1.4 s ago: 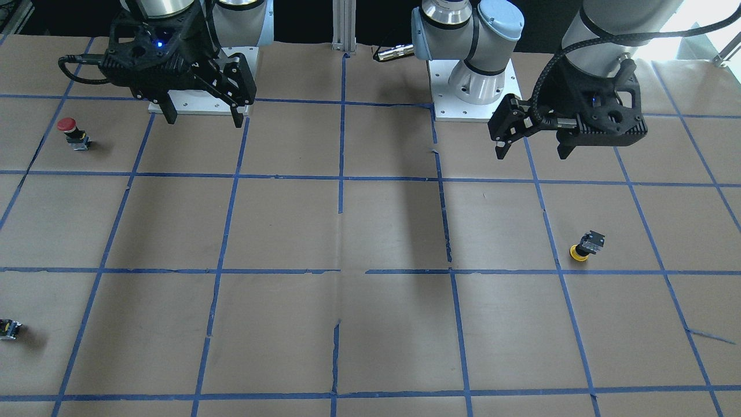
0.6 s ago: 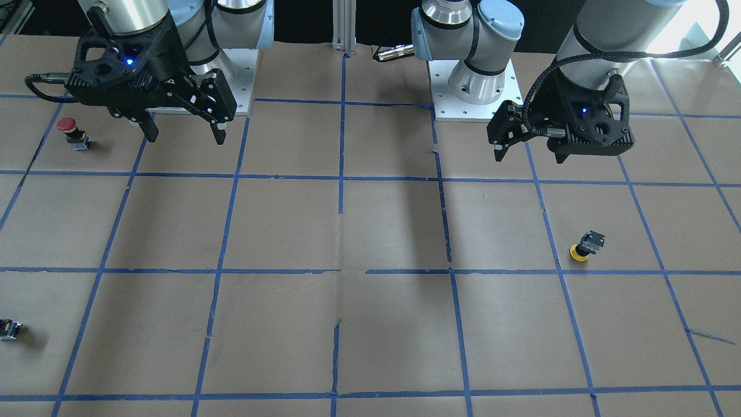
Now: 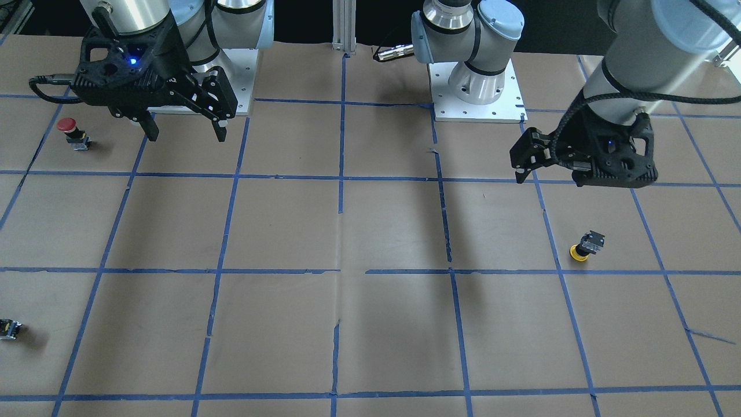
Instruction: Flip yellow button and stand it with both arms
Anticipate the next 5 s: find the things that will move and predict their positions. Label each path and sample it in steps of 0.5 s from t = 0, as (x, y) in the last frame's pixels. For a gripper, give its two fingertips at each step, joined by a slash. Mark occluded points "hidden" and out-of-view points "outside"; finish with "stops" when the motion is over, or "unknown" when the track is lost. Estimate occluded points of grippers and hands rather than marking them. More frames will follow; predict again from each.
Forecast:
yellow push button: (587, 246) (587, 246) (587, 246) (587, 246) (587, 246) (587, 246) (586, 245) (585, 242) (519, 215) (447, 179) (370, 137)
robot's left gripper: (576, 183)/(521, 180) (613, 221)/(563, 209) (623, 240)/(576, 222) (625, 244)/(581, 228) (614, 250)/(573, 234) (608, 249)/(571, 236) (596, 247)/(578, 240) (594, 242)/(576, 235) (546, 221)/(531, 212) (444, 174)/(430, 163) (373, 136)/(365, 121)

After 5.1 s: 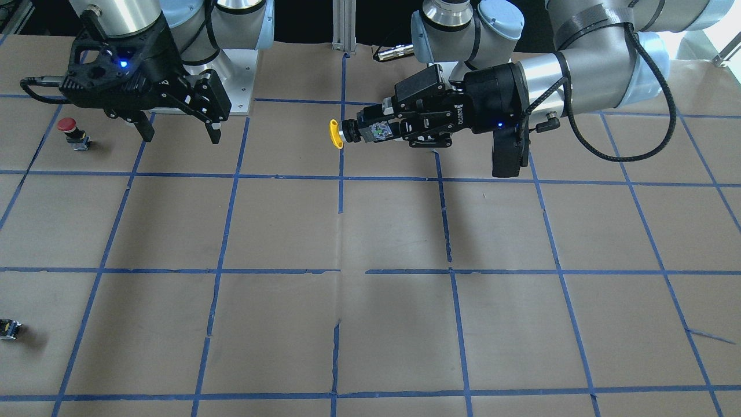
yellow push button: (360, 132) (346, 122) (332, 113) (319, 103) (317, 102) (317, 102) (317, 102) (317, 102) (317, 102) (317, 102) (301, 110)
robot's left gripper: (370, 134)/(363, 118) (351, 124)/(347, 107) (330, 107)/(326, 88) (326, 107)/(324, 88) (326, 108)/(324, 89) (326, 109)/(324, 89) (326, 109)/(324, 89) (326, 108)/(324, 88) (326, 108)/(324, 87) (326, 109)/(324, 88) (338, 121)/(334, 77)
robot's right gripper: (213, 140)/(152, 138) (186, 139)/(135, 135) (217, 102)/(197, 103) (237, 72)/(240, 74) (248, 93)/(252, 86) (289, 109)/(288, 95) (296, 118)/(296, 104) (302, 114)/(301, 104) stops

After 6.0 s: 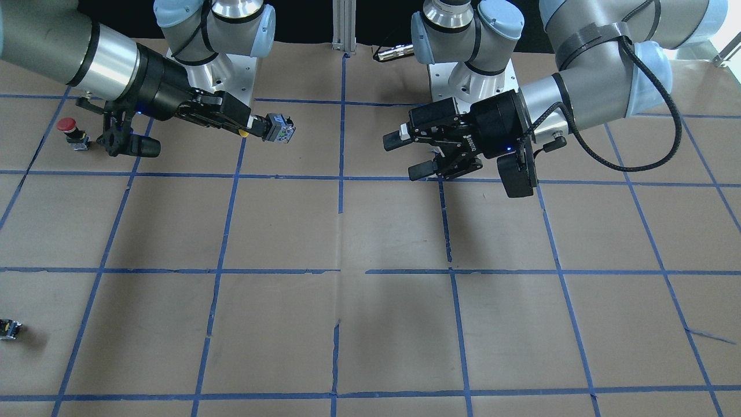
yellow push button: (267, 127) (222, 148) (176, 169) (132, 187) (93, 195) (55, 203) (43, 210) (45, 216) stops
robot's left gripper: (406, 173)/(383, 145) (431, 186)/(401, 167) (469, 194)/(431, 182) (508, 194)/(462, 187) (516, 190)/(467, 184) (526, 192)/(474, 188) (533, 168)/(478, 163) (525, 149)/(469, 143) (513, 152)/(459, 144) (511, 118)/(457, 112) (510, 130)/(458, 126)
robot's right gripper: (262, 129)/(247, 129) (224, 143)/(204, 150) (185, 168)/(168, 182) (130, 178)/(120, 195) (67, 175)/(63, 191) (44, 189)/(45, 201) (41, 200)/(41, 210) (42, 199)/(40, 219) (14, 187)/(5, 218) outside (21, 155)/outside

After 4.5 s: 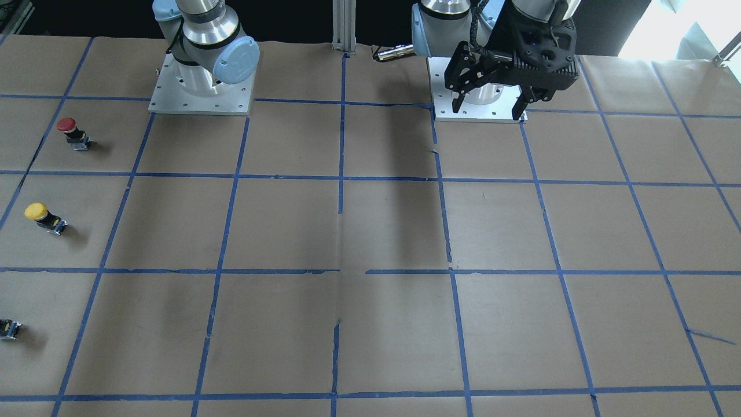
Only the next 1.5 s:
robot's left gripper: (511, 118)/(457, 112) (510, 130)/(458, 126) (516, 147)/(461, 143) (526, 130)/(470, 129)
robot's right gripper: outside (21, 155)/outside (131, 133)/(87, 182) (195, 122)/(137, 157)

